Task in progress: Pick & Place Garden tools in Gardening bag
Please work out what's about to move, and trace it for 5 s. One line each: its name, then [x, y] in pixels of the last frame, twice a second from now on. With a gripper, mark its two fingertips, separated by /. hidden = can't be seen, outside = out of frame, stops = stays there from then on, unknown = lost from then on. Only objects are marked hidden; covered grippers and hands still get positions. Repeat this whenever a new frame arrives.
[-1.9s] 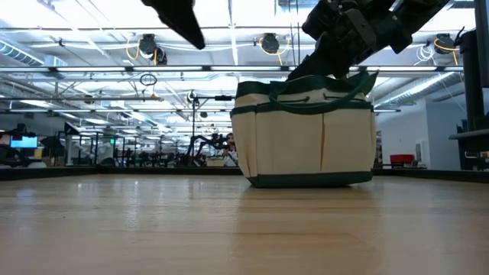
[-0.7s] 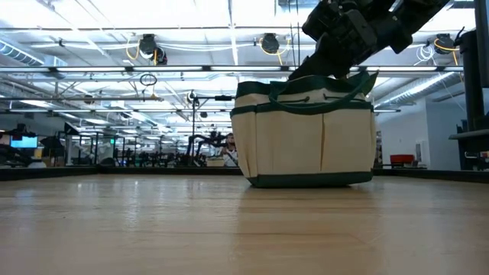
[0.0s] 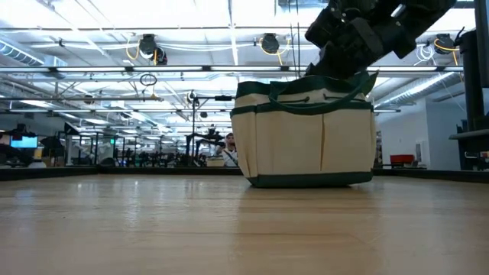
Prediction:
red and black gardening gloves: hidden hidden [55, 124] [129, 100] [233, 68] [258, 64] [262, 63] [263, 65] [268, 69] [277, 64] [293, 50]
robot's left gripper: outside outside outside [166, 58]/[165, 59] [253, 22]/[252, 23] [270, 21]/[269, 23] [274, 28]/[274, 29] [275, 30]/[274, 32] [276, 29]/[273, 33] [273, 26]/[271, 26] [277, 27]/[288, 6]
robot's right gripper: [293, 85]/[288, 92] [287, 78]/[283, 84] [280, 45]/[275, 54] [289, 30]/[280, 41] [298, 17]/[286, 31] [299, 16]/[285, 33] [294, 27]/[284, 39] [289, 33]/[288, 35] [291, 39]/[290, 41] [304, 31]/[303, 32] [304, 10]/[303, 11]

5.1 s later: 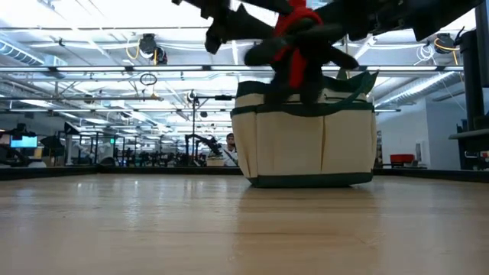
red and black gardening gloves: [298, 52] [299, 52] [298, 49] [287, 31] [281, 33] [279, 65] [275, 67] [278, 81] [279, 90] hidden hidden
robot's left gripper: [280, 31]/[291, 9] [288, 30]/[294, 19] [289, 15]/[290, 13] outside outside [276, 44]/[276, 43] [274, 37]/[274, 37] [271, 75]/[271, 75] [283, 93]/[283, 93] [283, 120]/[283, 120] [292, 113]/[292, 113]
robot's right gripper: [300, 14]/[299, 15] [294, 12]/[293, 13] [294, 10]/[290, 15] [302, 31]/[297, 39] [325, 76]/[319, 82] [345, 77]/[334, 83] [334, 83]/[327, 86] [327, 72]/[320, 75] [328, 75]/[322, 78] [329, 79]/[323, 83] [307, 58]/[304, 61]

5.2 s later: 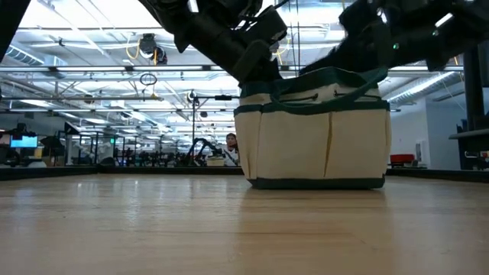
robot's left gripper: [295, 110]/[295, 110] [297, 98]/[298, 98] [281, 72]/[283, 71] [264, 93]/[261, 95] [267, 45]/[265, 45] [277, 87]/[275, 89] [263, 121]/[259, 126] [260, 97]/[256, 102] [249, 49]/[247, 50] [221, 29]/[220, 28] [192, 28]/[190, 26]
robot's right gripper: [301, 67]/[299, 69] [308, 108]/[308, 108] [311, 108]/[311, 108] [310, 94]/[310, 94] [310, 94]/[310, 94] [310, 93]/[310, 93] [310, 94]/[310, 94] [310, 93]/[310, 93] [303, 76]/[303, 76] [308, 45]/[308, 45] [314, 29]/[314, 29]

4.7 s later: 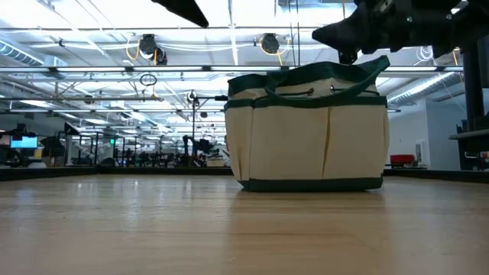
robot's left gripper: [210, 26]/[209, 24] [185, 35]/[184, 33] [185, 39]/[187, 36] [173, 21]/[177, 16] [148, 5]/outside [122, 23]/[124, 14] [114, 39]/[114, 29] [105, 47]/[104, 36] [99, 43]/[96, 32] stops
robot's right gripper: [312, 32]/[312, 33] [314, 29]/[314, 30] [321, 19]/[321, 20] [342, 6]/[342, 7] [349, 3]/[349, 3] [353, 3]/[353, 4] [353, 3]/[353, 4] [353, 7]/[353, 7] [363, 15]/[363, 15] [383, 17]/[383, 18] [391, 16]/[391, 17]

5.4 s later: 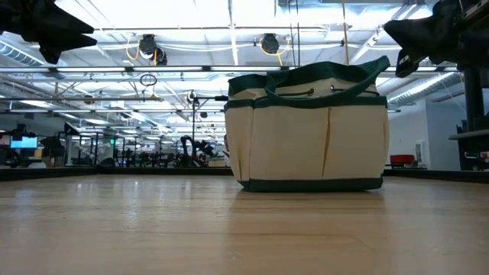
robot's left gripper: [98, 42]/[94, 31] [103, 30]/[93, 18] [114, 49]/[103, 38] [117, 62]/[105, 52] stops

